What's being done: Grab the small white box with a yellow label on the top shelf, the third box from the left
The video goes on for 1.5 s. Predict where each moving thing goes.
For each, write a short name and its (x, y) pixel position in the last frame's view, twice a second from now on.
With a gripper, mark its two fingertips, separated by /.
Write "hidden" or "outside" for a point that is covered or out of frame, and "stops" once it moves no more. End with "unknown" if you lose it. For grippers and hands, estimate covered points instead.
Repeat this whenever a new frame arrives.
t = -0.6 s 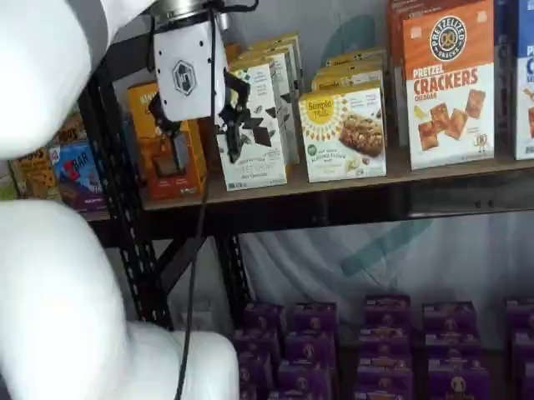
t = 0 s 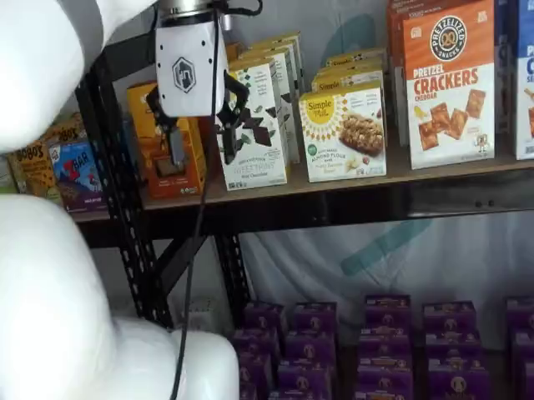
gripper: (178, 160)/(226, 161) (206, 151)/(253, 147) (241, 138)/(287, 130) (274, 126)/(320, 118)

